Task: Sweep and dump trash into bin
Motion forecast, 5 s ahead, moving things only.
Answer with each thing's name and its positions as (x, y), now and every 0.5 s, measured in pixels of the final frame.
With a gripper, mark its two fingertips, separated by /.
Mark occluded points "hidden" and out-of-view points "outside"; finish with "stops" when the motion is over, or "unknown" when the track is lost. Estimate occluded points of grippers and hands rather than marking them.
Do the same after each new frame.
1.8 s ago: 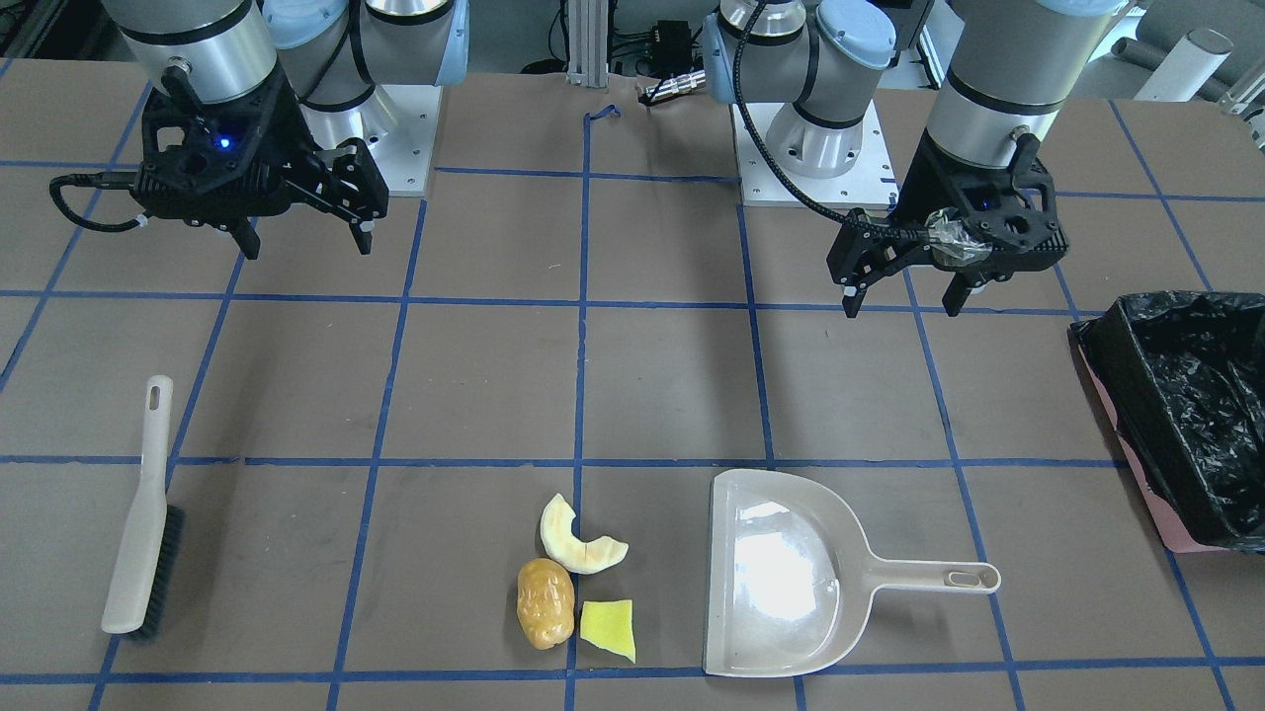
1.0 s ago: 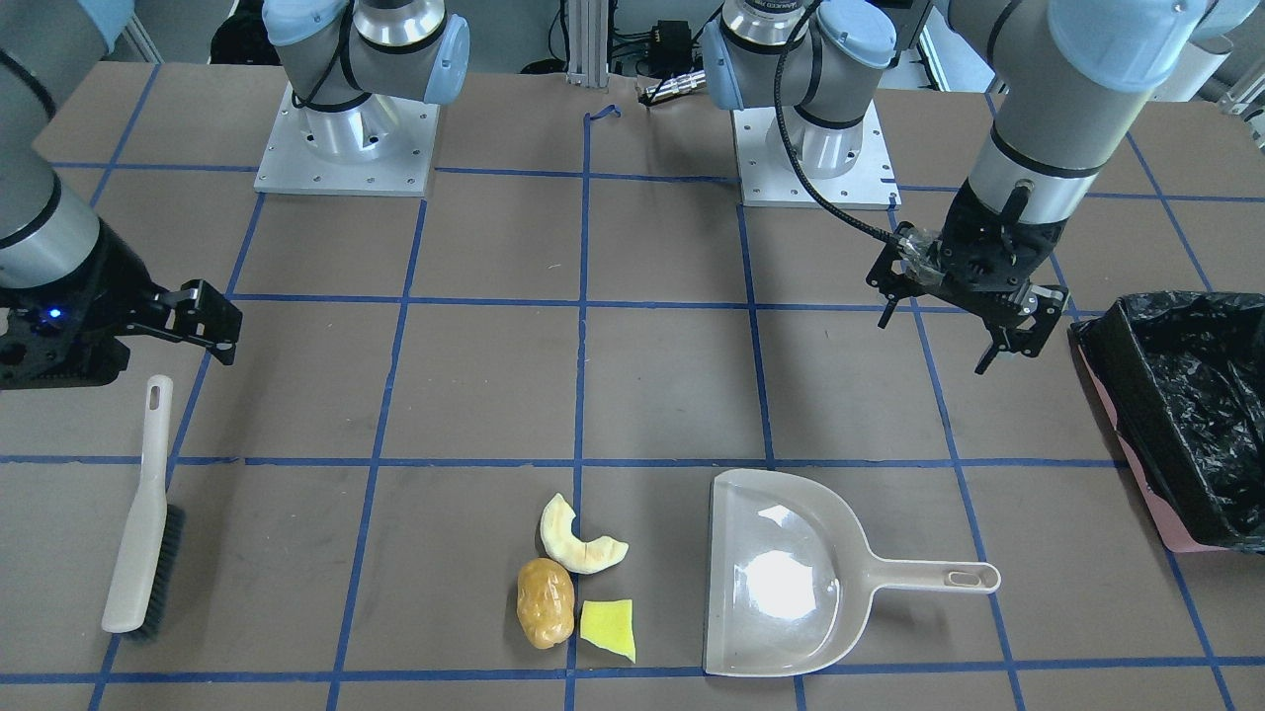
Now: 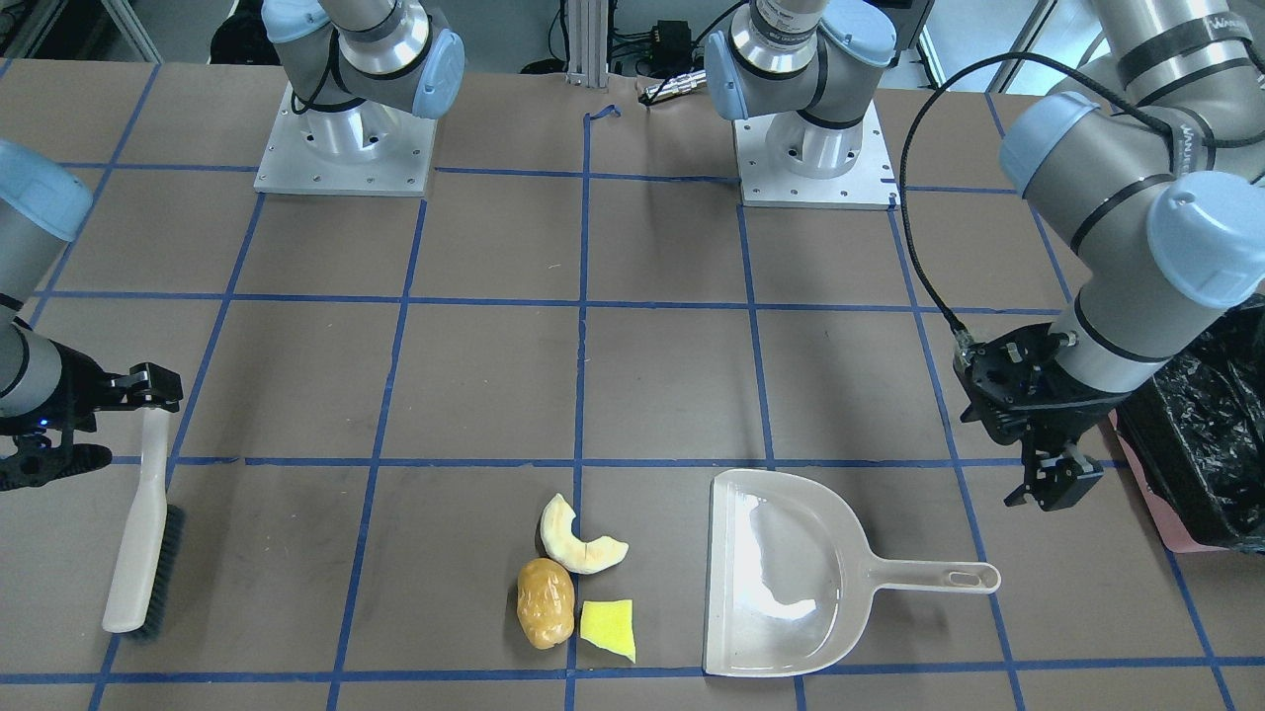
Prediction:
white hand brush: (144, 515) (144, 515) (144, 515) (144, 515) (151, 515) (169, 512) (187, 510) (271, 517) (368, 525) (462, 534) (508, 542)
white dustpan: (806, 573) (806, 573) (806, 573) (806, 573) (807, 573) (808, 574) (808, 575) (805, 578) (802, 581) (798, 585) (783, 592)
robot's left gripper: (1009, 502)/(968, 426) (1006, 565)/(972, 486) (969, 611)/(948, 529) (965, 604)/(946, 523) (953, 603)/(938, 531) (944, 591)/(934, 546) (939, 591)/(930, 550) (932, 586)/(926, 557) (929, 586)/(924, 558) (928, 587)/(921, 558) (906, 589)/(898, 560)
robot's right gripper: (177, 404)/(99, 423) (209, 401)/(139, 423) (198, 406)/(141, 422) (195, 407)/(140, 419) (186, 410)/(153, 417) (182, 411)/(159, 415) (215, 403)/(192, 404) (328, 401)/(305, 401) (441, 400)/(418, 400) (485, 403)/(462, 402) (527, 418)/(505, 417)

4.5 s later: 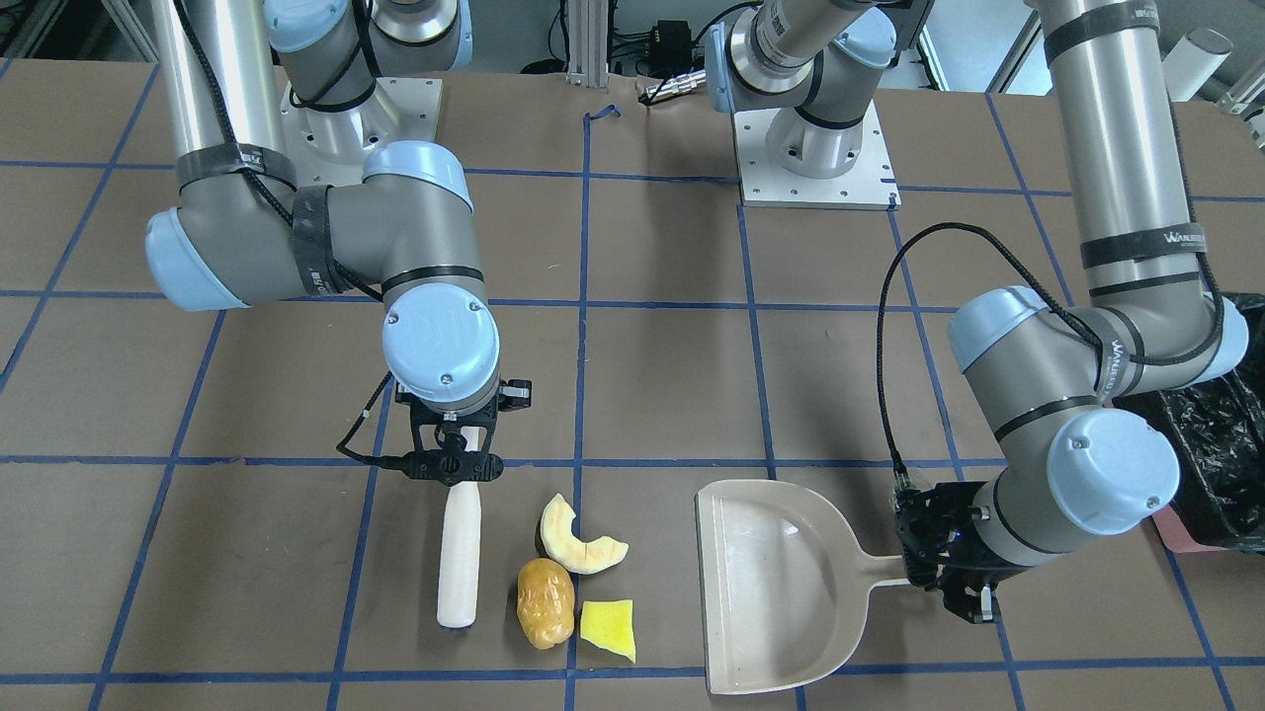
white hand brush: (461, 533) (506, 541) (556, 546) (614, 542) (659, 545) (698, 551) (731, 557) (729, 553) (703, 536) (648, 500) (593, 465)
white dustpan: (798, 585) (783, 592) (773, 596) stops
pale curved melon slice: (575, 541) (583, 539) (606, 536) (659, 533) (678, 529) stops
brown potato: (546, 602) (568, 604) (602, 603) (661, 598) (703, 599) (736, 604) (765, 608) (761, 610) (762, 618) (768, 636) (774, 654)
yellow-green sponge piece: (609, 628) (628, 626) (660, 622) (720, 615) (756, 611) (780, 608) (800, 606) (797, 605) (793, 603) stops
robot's left gripper: (928, 587)/(921, 558) (906, 589)/(898, 560) (904, 589)/(895, 560) stops
robot's right gripper: (484, 402)/(461, 401) (526, 417)/(503, 417) (570, 418)/(548, 417) (624, 418)/(603, 417) (680, 422)/(660, 422) (719, 427)/(698, 427) (746, 425)/(723, 425) (748, 418)/(724, 418) (723, 414)/(700, 414) (678, 390)/(655, 388) (634, 344)/(612, 340)

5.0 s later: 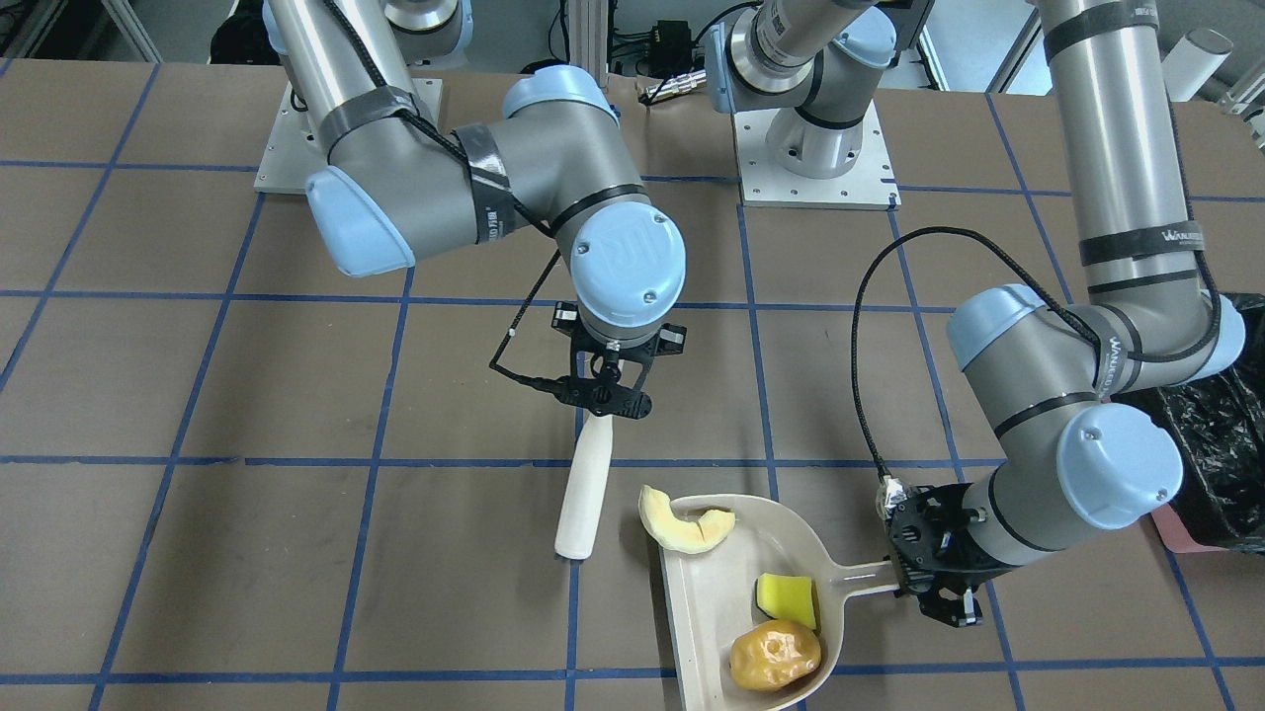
white hand brush: (589, 462) (477, 483) (371, 501) (269, 515) (167, 530) (143, 527) (139, 518) (135, 510) stops
white dustpan: (769, 600) (783, 603) (875, 555) (1019, 472) (1163, 390) (1208, 372) (1229, 371) (1249, 370) (1256, 371) (1257, 376) (1256, 384)
pale curved melon slice: (682, 525) (693, 528) (783, 479) (926, 396) (1068, 313) (1136, 294) (1185, 292) (1234, 289) (1255, 285) (1240, 298) (1209, 325)
brown potato: (775, 656) (796, 660) (894, 612) (1044, 528) (1194, 445) hidden hidden hidden hidden hidden hidden
yellow-green sponge piece: (787, 598) (799, 596) (889, 547) (1030, 468) (1171, 389) hidden hidden hidden hidden hidden hidden
robot's left gripper: (897, 592)/(888, 563) (903, 593)/(893, 564) (969, 581)/(957, 552) (1108, 522)/(1097, 494) outside outside outside outside outside outside outside
robot's right gripper: (629, 343)/(607, 339) (527, 366)/(505, 361) (433, 413)/(409, 410) (319, 427)/(295, 425) (207, 421)/(182, 420) (170, 425)/(146, 426) (164, 415)/(141, 416) (172, 405)/(150, 405) (177, 404)/(154, 405) (181, 406)/(153, 407) (188, 412)/(147, 412)

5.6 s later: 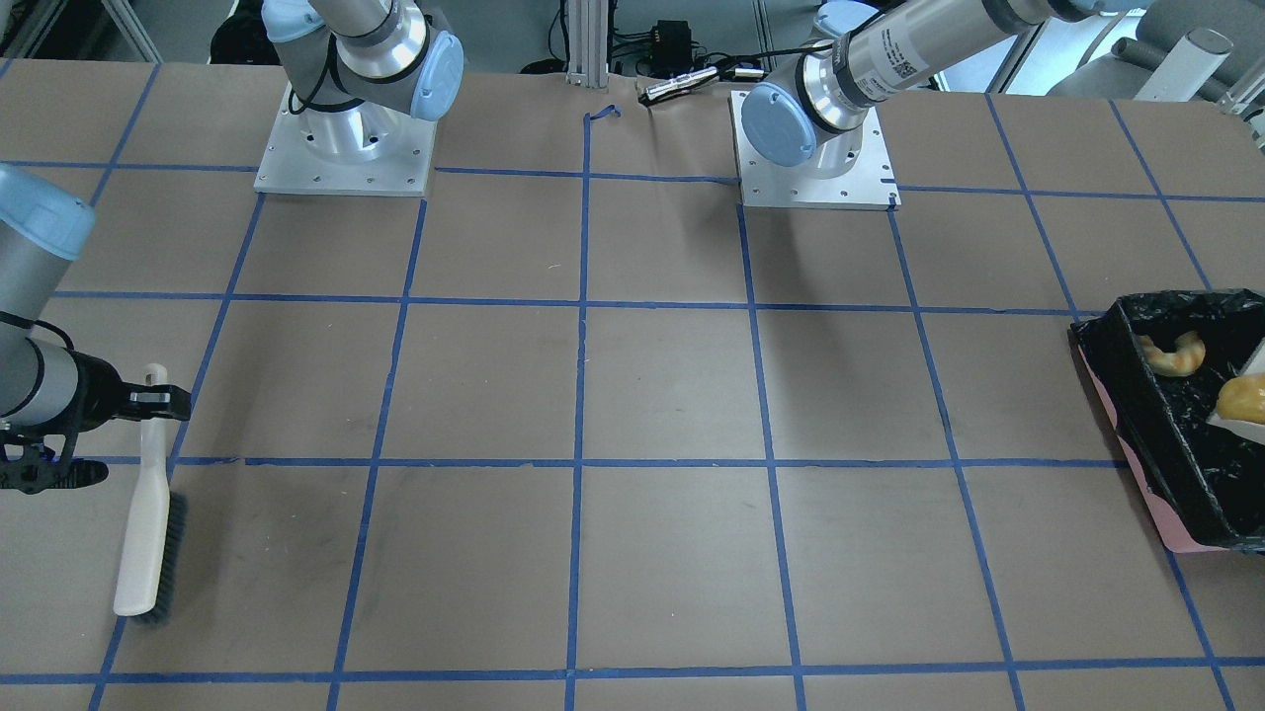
white dustpan: (1255, 393) (1258, 413) (1255, 414) (1249, 403) (1254, 407) (1256, 405) (1251, 390) (1245, 375) (1241, 351) (1202, 350) (1092, 400)
yellow-green sponge piece: hidden hidden hidden (1261, 379) hidden hidden hidden (1206, 369) (1207, 372) (1208, 373) hidden
robot's right gripper: (189, 412)/(144, 412) (189, 412)/(131, 412) (150, 400)/(63, 399) (84, 335)/outside (51, 296)/outside (203, 298)/(97, 289) (350, 277)/(245, 269) (376, 271)/(271, 266) stops

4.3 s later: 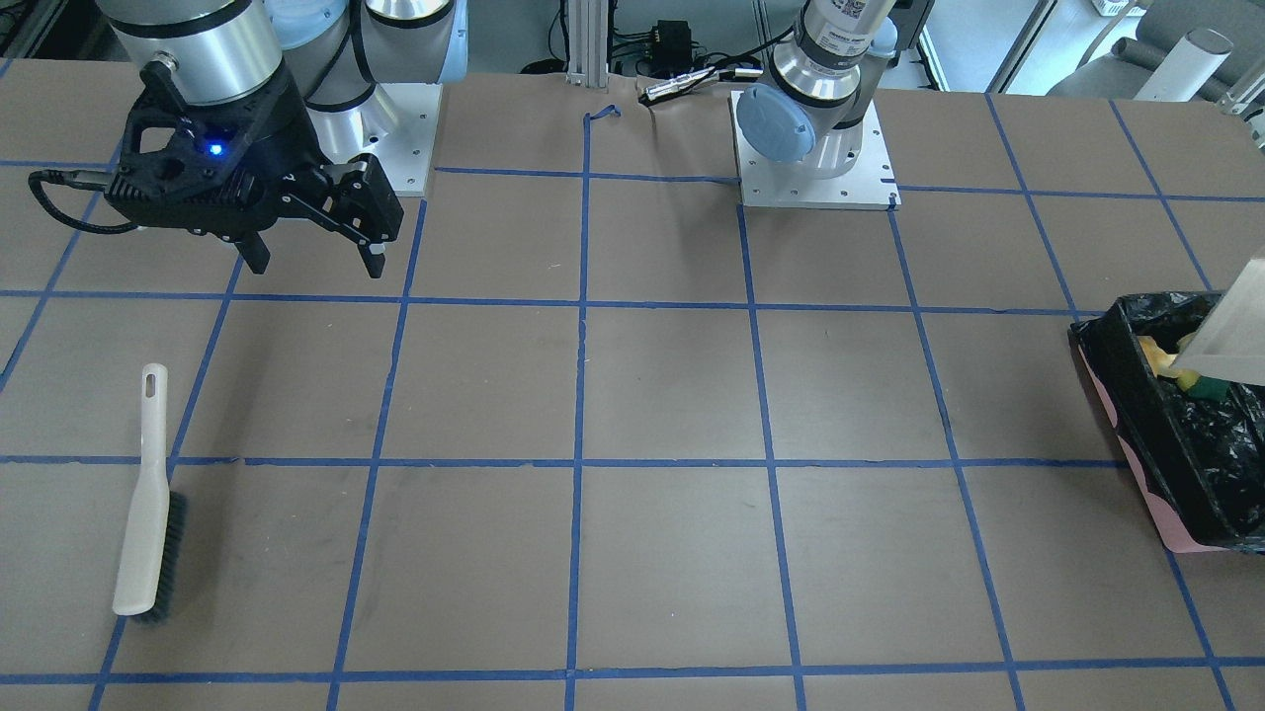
white dustpan: (1237, 334) (1127, 384) (1017, 434) (900, 512) (841, 549) (814, 559) (802, 565) (812, 566) stops
robot's left gripper: outside outside (1224, 449)/(1209, 421) (1048, 530)/(1037, 499) (964, 581)/(958, 551) (931, 591)/(927, 561) (934, 588)/(930, 558) (946, 587)/(942, 558) (942, 590)/(938, 559) (961, 607)/(949, 535) (923, 571)/(895, 482)

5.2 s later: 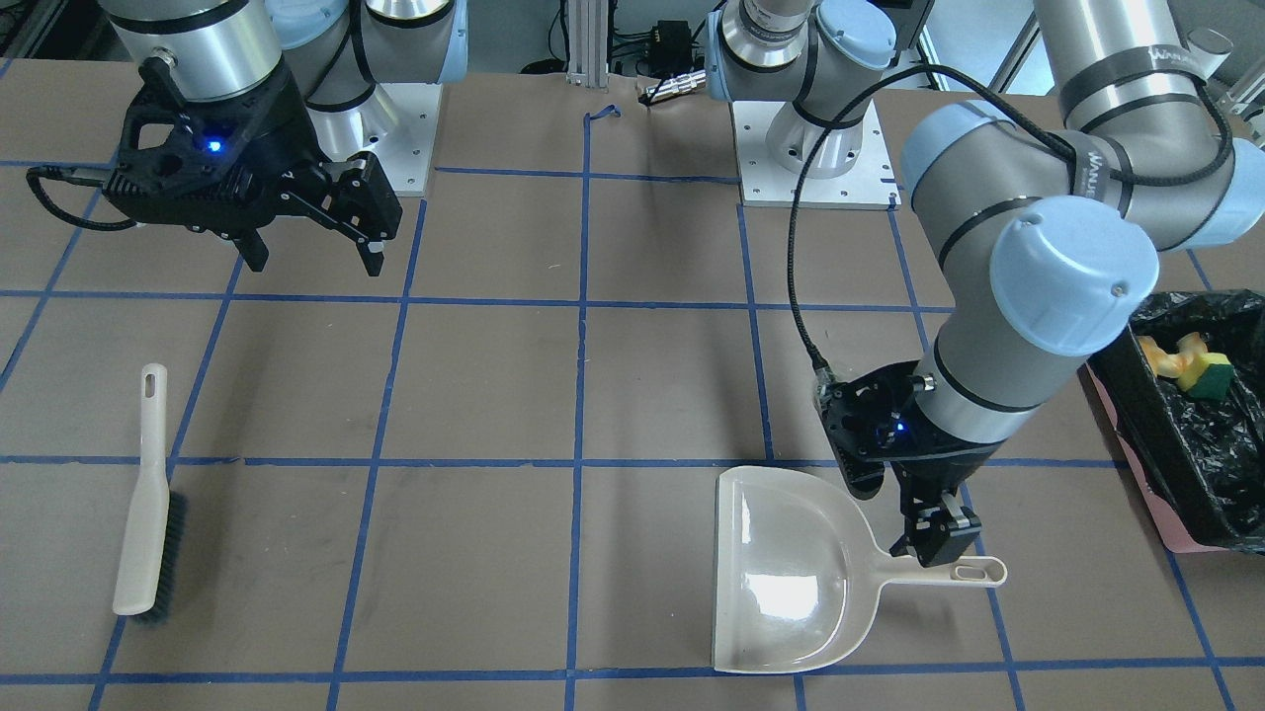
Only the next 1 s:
robot's left gripper: (898, 549)/(860, 462) (886, 432)/(815, 359) (903, 282)/(805, 242)

